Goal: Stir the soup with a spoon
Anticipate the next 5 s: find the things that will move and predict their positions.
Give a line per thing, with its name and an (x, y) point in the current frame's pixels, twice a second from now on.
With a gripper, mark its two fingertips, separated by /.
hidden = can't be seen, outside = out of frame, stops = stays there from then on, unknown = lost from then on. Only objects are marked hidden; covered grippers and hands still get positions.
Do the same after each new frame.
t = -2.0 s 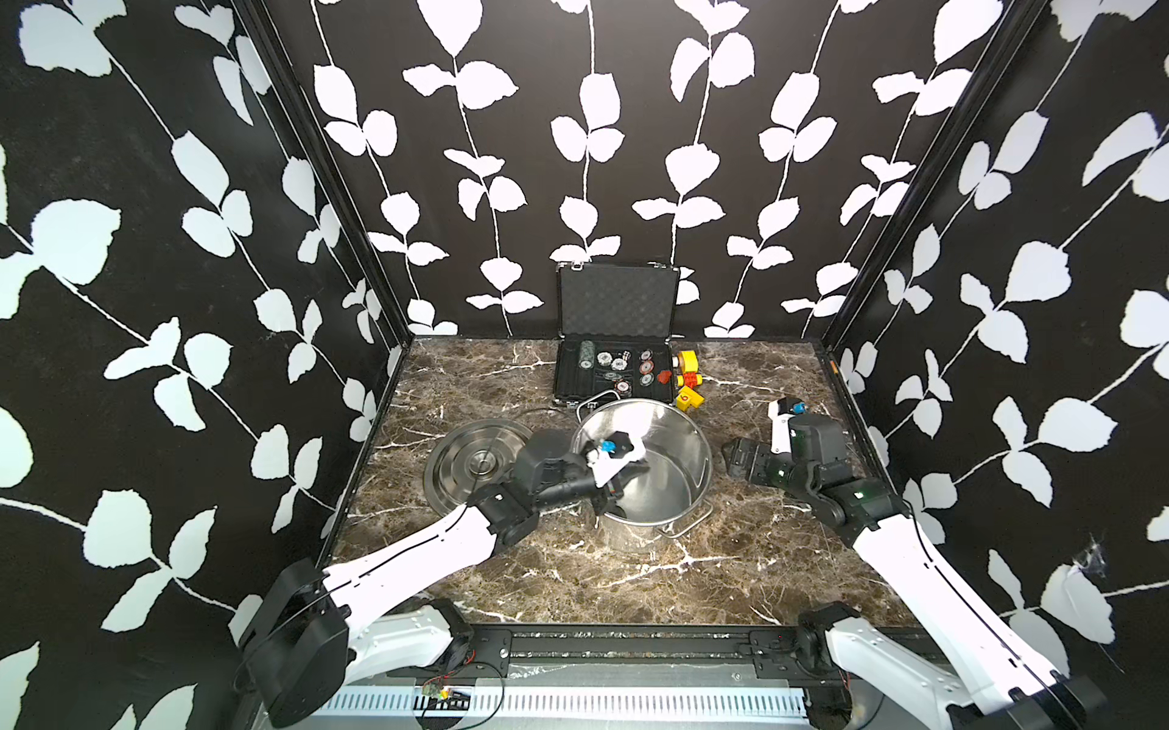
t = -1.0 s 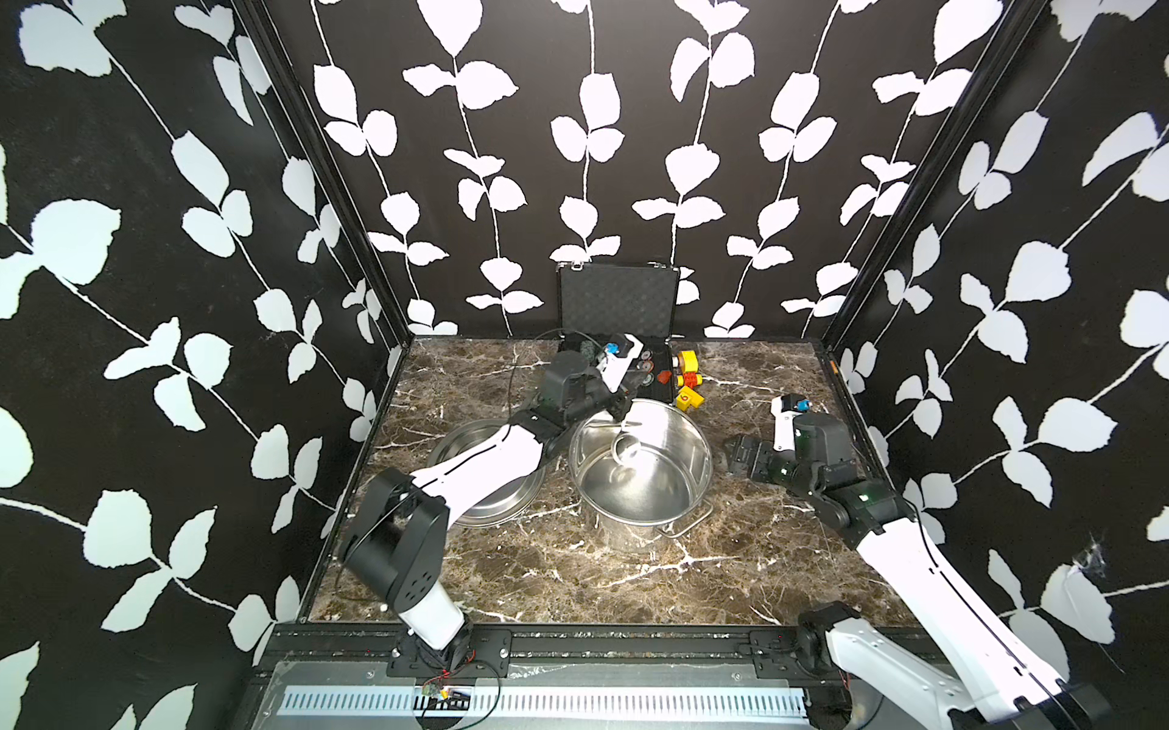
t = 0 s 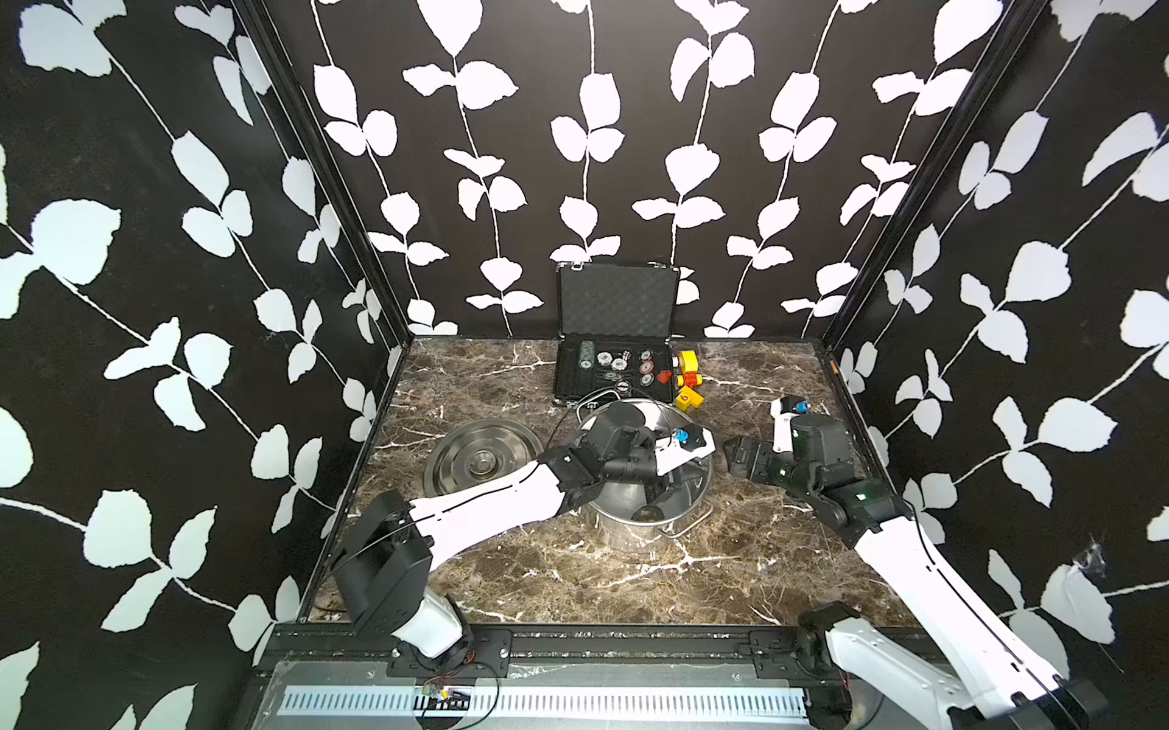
metal ladle: (661, 498) (616, 500) (583, 462) (623, 465) (663, 468) (663, 494) (619, 497) (588, 469) (612, 459) (660, 464) (660, 482)
robot's left gripper: (705, 472)/(705, 472) (655, 458)/(655, 458) (602, 406)/(602, 406) (644, 378)/(644, 378) (717, 414)/(717, 414) (723, 480)/(723, 480) (664, 466)/(664, 466) (600, 419)/(600, 419) (631, 383)/(631, 383) (712, 413)/(712, 413) (723, 468)/(723, 468)

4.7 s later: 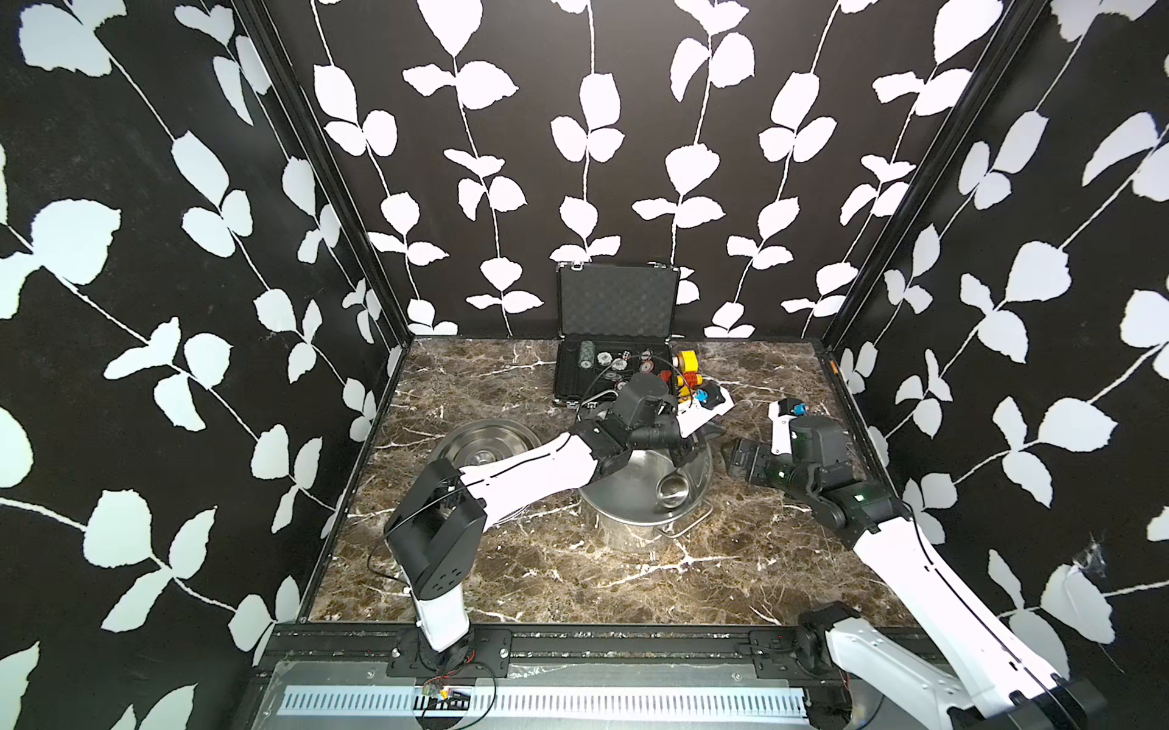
metal ladle: (680, 465) (646, 494) (610, 496) (595, 454) (643, 443) (672, 473) (646, 492) (602, 488) (599, 447) (647, 439) (678, 481)
robot's left gripper: (725, 431)/(725, 431) (709, 476)/(709, 476) (637, 449)/(638, 449) (613, 397)/(613, 397) (671, 386)/(671, 386) (731, 441)/(731, 441) (700, 482)/(700, 482) (631, 445)/(631, 445) (613, 393)/(613, 393) (679, 380)/(679, 380) (730, 446)/(730, 446)

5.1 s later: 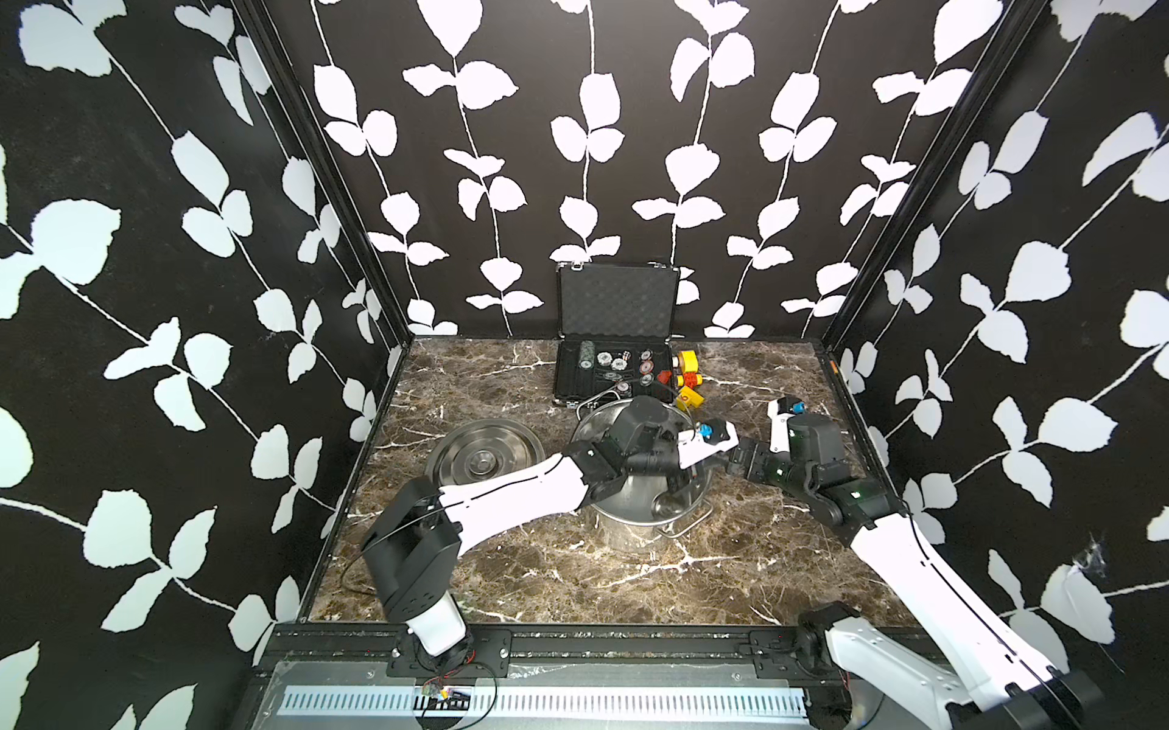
metal ladle: (676, 489) (634, 515) (586, 478) (615, 453) (640, 454) (661, 494) (630, 506) (603, 466) (634, 446) (670, 456) (657, 493)
robot's left gripper: (728, 462)/(728, 462) (675, 484)/(675, 484) (611, 430)/(611, 430) (622, 383)/(622, 383) (693, 405)/(694, 405) (723, 470)/(723, 470) (680, 486)/(680, 487) (628, 424)/(628, 424) (666, 386)/(666, 386) (721, 419)/(721, 419) (711, 473)/(711, 473)
robot's right gripper: (721, 445)/(761, 455) (720, 444)/(759, 453) (718, 445)/(758, 454) (718, 444)/(758, 454) (736, 441)/(778, 453) stops

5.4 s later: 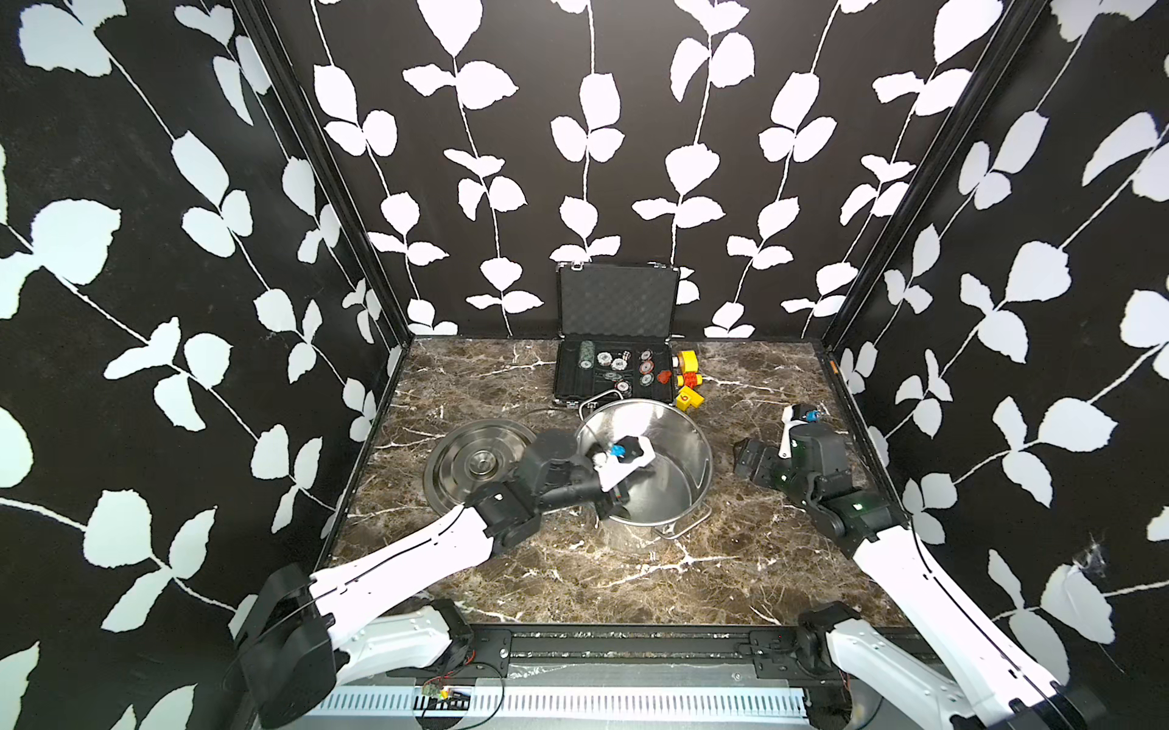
metal ladle: (610, 504) (605, 453) (637, 434) (667, 465) (641, 485) (596, 478) (610, 443) (660, 453) (662, 486) (625, 496) (606, 470)
robot's left gripper: (652, 470)/(652, 470) (604, 401)/(604, 401) (656, 368)/(656, 368) (729, 430)/(729, 430) (693, 479)/(693, 479) (629, 433)/(629, 433) (623, 387)/(623, 387) (697, 398)/(697, 398) (714, 466)/(714, 466) (662, 468)/(662, 468) (643, 442)/(643, 442)

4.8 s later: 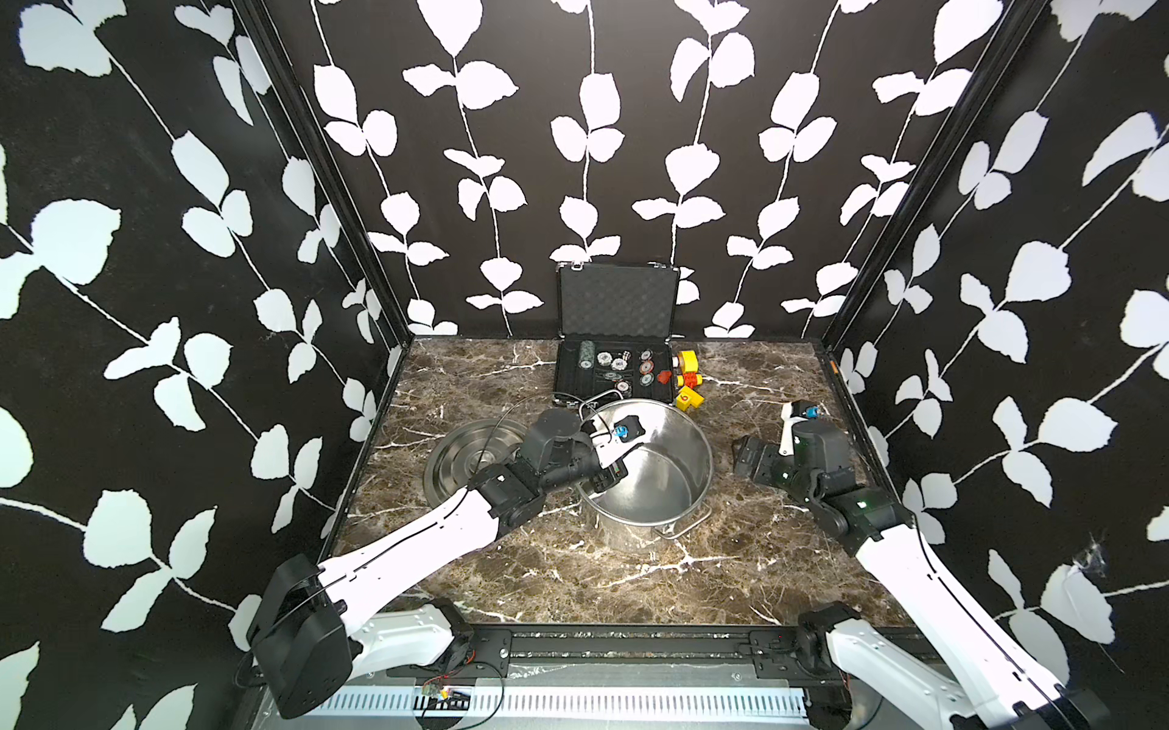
metal ladle: (605, 484) (622, 458) (645, 453) (660, 456) (697, 457) (734, 458) (749, 466) (731, 487) stops
robot's left gripper: (641, 442)/(641, 442) (667, 462)/(667, 462) (674, 511)/(674, 511) (672, 505)/(672, 505) (675, 500)/(671, 504) (609, 370)/(645, 414) (444, 403)/(493, 395) (431, 417)/(479, 406) (434, 422)/(481, 416) (448, 417)/(494, 419) (451, 430)/(495, 433)
robot's right gripper: (734, 443)/(776, 456) (710, 422)/(743, 433) (646, 434)/(658, 442) (631, 438)/(635, 443) (635, 445)/(635, 445) (742, 410)/(743, 410) (740, 473)/(740, 473) (724, 478)/(724, 478) (725, 484)/(731, 489) (774, 445)/(816, 463) (761, 463)/(805, 466)

